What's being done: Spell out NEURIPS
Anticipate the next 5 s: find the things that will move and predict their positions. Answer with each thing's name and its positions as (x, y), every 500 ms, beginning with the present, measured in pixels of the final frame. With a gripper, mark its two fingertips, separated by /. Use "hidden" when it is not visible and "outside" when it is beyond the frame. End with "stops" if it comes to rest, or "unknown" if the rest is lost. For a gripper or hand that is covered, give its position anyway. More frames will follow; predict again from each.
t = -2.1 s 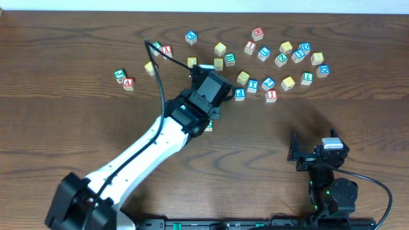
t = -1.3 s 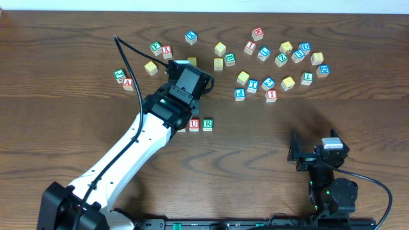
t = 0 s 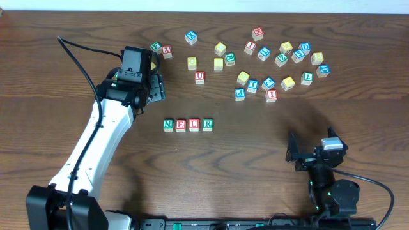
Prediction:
robot's right gripper: (291, 131)/(326, 127) (301, 90)/(340, 84) (289, 48)/(323, 46) (264, 62)/(294, 61) (266, 69)/(292, 73) (265, 83)/(290, 86) (257, 95)/(280, 96) (261, 86)/(284, 87) (262, 85)/(284, 85) (262, 86)/(283, 87) (262, 97)/(283, 98)

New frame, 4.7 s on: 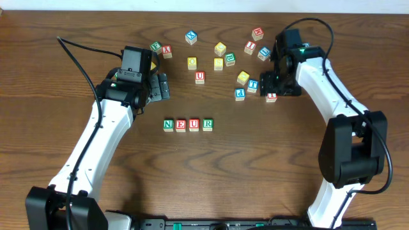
robot's right gripper: (262, 91)/(283, 92) (261, 94)/(282, 95) (261, 91)/(281, 91) (261, 96)/(280, 96) (261, 92)/(280, 93) (264, 94)/(282, 95) (265, 95)/(281, 96) (266, 97)/(280, 98) (266, 100)/(280, 101) (266, 96)/(278, 97) (268, 96)/(277, 97)

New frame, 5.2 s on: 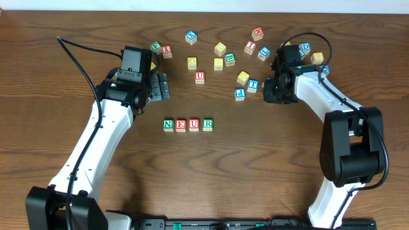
robot's right gripper: (269, 96)/(276, 97) (270, 97)/(275, 97) (270, 93)/(276, 94) (256, 94)/(263, 94) (232, 110)/(239, 109) (231, 114)/(238, 114) (223, 114)/(230, 114) (218, 126)/(225, 125) stops

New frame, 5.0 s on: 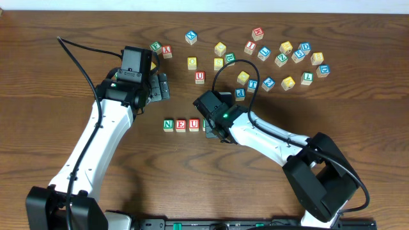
robot's right gripper: (217, 127)/(224, 127) (217, 127)/(224, 127) (217, 127)/(224, 127) (216, 128)/(225, 128) (215, 128)/(225, 128) (215, 128)/(226, 128) (216, 128)/(226, 128) (216, 126)/(227, 125) (216, 120)/(227, 120) (222, 110)/(234, 110) (231, 103)/(243, 102)

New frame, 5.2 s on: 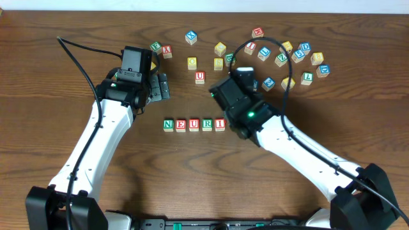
robot's right gripper: (236, 98)/(249, 97) (245, 94)/(258, 95) (234, 101)/(252, 102) (236, 91)/(254, 93) (234, 97)/(250, 97) (233, 94)/(248, 93) (234, 94)/(248, 93) (234, 93)/(246, 93) (236, 94)/(246, 94) stops

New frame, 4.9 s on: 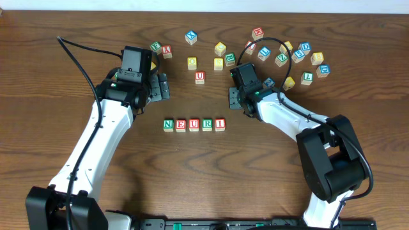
blue letter P block: hidden hidden hidden hidden hidden (246, 119) (244, 127) (253, 128) (250, 128) (244, 125) (244, 127)
robot's right gripper: (237, 95)/(244, 95) (239, 96)/(244, 96) (240, 98)/(245, 97) (242, 104)/(247, 103) (241, 112)/(245, 110) (247, 120)/(251, 118) (245, 127)/(248, 124) (254, 129)/(257, 126) (252, 129)/(254, 125) (245, 127)/(247, 123) (246, 129)/(247, 125)

